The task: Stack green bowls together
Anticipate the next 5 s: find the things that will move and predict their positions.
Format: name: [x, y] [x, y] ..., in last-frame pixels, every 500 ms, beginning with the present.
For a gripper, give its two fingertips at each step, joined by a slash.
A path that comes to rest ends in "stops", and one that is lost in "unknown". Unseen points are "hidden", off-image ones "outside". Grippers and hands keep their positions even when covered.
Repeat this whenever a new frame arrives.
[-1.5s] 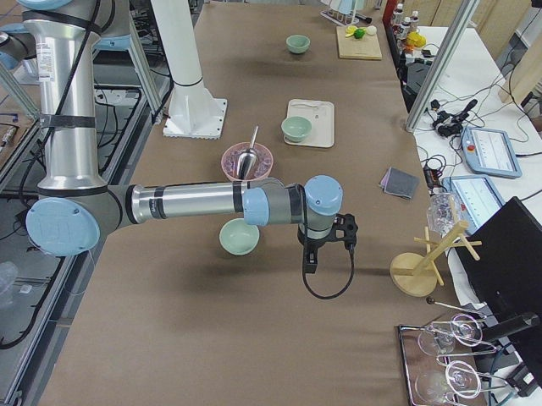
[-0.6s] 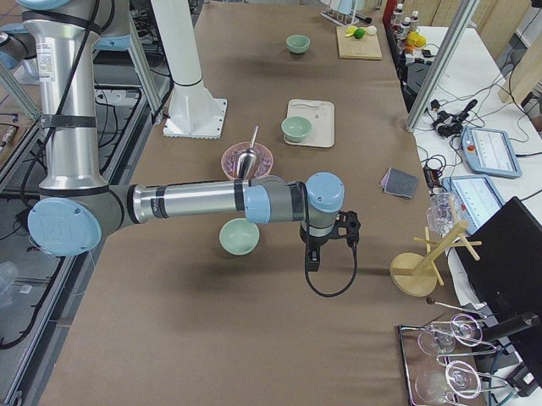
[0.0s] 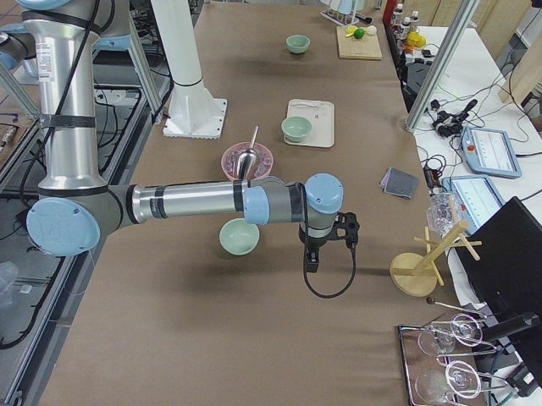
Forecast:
robot's left gripper: outside/[304, 1] outside/[304, 1] outside/[304, 1] outside/[304, 1] outside/[304, 1] outside/[312, 1] [314, 3]/[313, 8] [313, 13]/[312, 19] [308, 26]/[307, 31] [303, 36]/[301, 41] [301, 40]/[300, 43]
robot's right gripper: [309, 238]/[310, 266] [309, 238]/[309, 266] [309, 238]/[310, 266] [310, 236]/[311, 265] [310, 233]/[311, 261] [316, 214]/[320, 242] [319, 210]/[324, 236] [319, 202]/[321, 228] [318, 199]/[322, 225] [319, 199]/[322, 225] [321, 195]/[325, 221]

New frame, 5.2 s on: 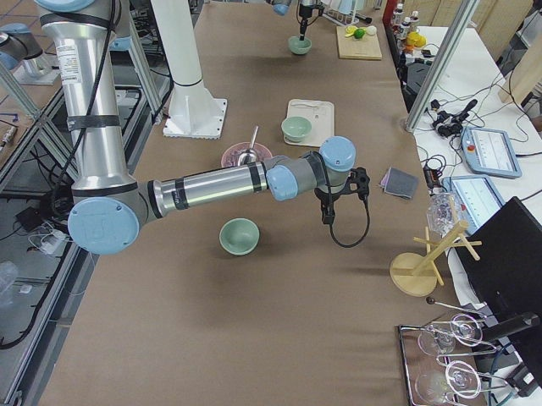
green bowl: [299, 45] [298, 42] [304, 39] [322, 38] [328, 49] [329, 65] [330, 78] [330, 79] [330, 80] [327, 84] [324, 88]
robot's left gripper: [300, 41]/[299, 42] [297, 41]/[296, 41] [300, 37]/[300, 37] [316, 35]/[316, 35] [325, 45]/[326, 45] [322, 71]/[322, 71] [321, 75]/[321, 75] stops
robot's right gripper: [322, 193]/[325, 219] [322, 193]/[325, 219] [321, 193]/[324, 219] [299, 208]/[303, 233] [270, 226]/[270, 252] [256, 234]/[255, 260] [249, 236]/[248, 261] [244, 240]/[244, 260] [239, 251]/[239, 258] [238, 257]/[238, 258] [255, 241]/[255, 243]

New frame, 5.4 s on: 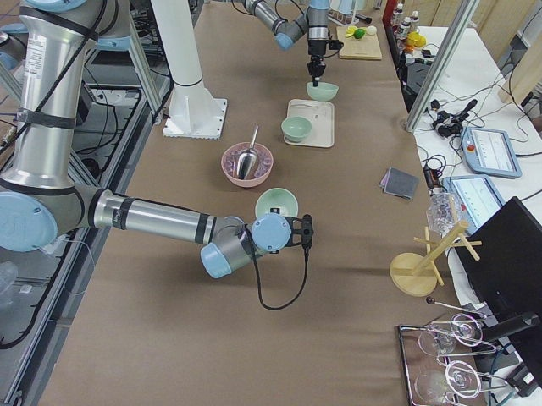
green bowl: [322, 91] [315, 100] [308, 109] [303, 115] [302, 117] [300, 120] [297, 126] [297, 126] [297, 126] [297, 126] hidden
green bowl: [277, 206] [287, 201] [297, 195] [304, 191] [304, 191] [304, 191] [306, 184] [314, 153] [323, 122] [322, 106] [313, 108]
robot's left gripper: [313, 87]/[314, 87] [297, 106]/[297, 106] [293, 111]/[293, 111] [297, 112]/[297, 112] [295, 114]/[295, 114] [293, 114]/[294, 114] [291, 113]/[295, 114] [293, 104]/[300, 106] [312, 83]/[320, 84] [320, 71]/[328, 72] [321, 70]/[329, 72]
robot's right gripper: [276, 230]/[276, 231] [297, 217]/[297, 219] [301, 214]/[301, 216] [301, 214]/[301, 215] [301, 214]/[301, 215] [301, 214]/[301, 215] [301, 213]/[301, 215] [318, 194]/[318, 195] [338, 143]/[338, 144] [312, 122]/[312, 123] [300, 124]/[300, 124]

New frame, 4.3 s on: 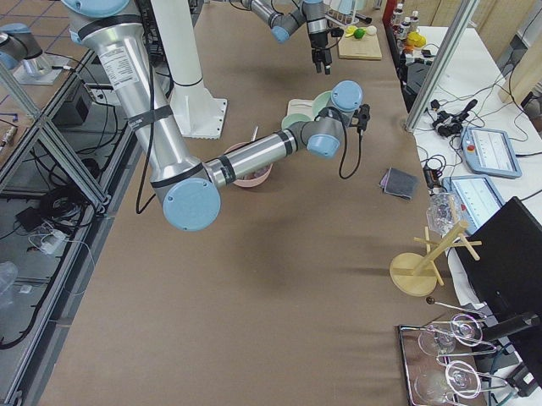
green bowl: [327, 106] [317, 107] [308, 109] [300, 110] [298, 110] [296, 111] hidden hidden hidden hidden hidden
robot's right gripper: [327, 127]/[327, 128] [302, 123]/[302, 124] [301, 125]/[301, 125] [297, 126]/[297, 127] [294, 126]/[293, 127] [296, 126]/[296, 127] [296, 128]/[296, 129] [294, 127]/[294, 128] [293, 128]/[292, 129] [294, 127]/[292, 133] [299, 116]/[295, 134]

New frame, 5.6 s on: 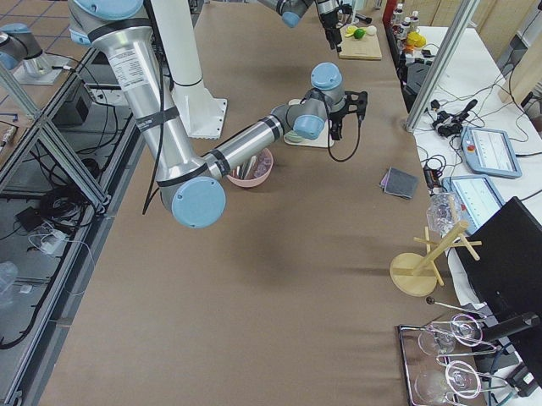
robot's left gripper: [332, 49]/[337, 52] [334, 18]/[333, 26] [326, 7]/[323, 16] [321, 7]/[319, 14] [319, 5]/[319, 11] [318, 5]/[317, 12] [317, 5]/[317, 12] [315, 4]/[315, 11] outside/[314, 3] outside/[311, 3] outside/[310, 3]
robot's right gripper: [343, 117]/[340, 139] [347, 174]/[351, 195] [323, 231]/[331, 252] [309, 262]/[317, 289] [310, 245]/[315, 274] [308, 238]/[313, 266] [304, 251]/[309, 279] [305, 252]/[311, 280] [309, 248]/[315, 276] stops

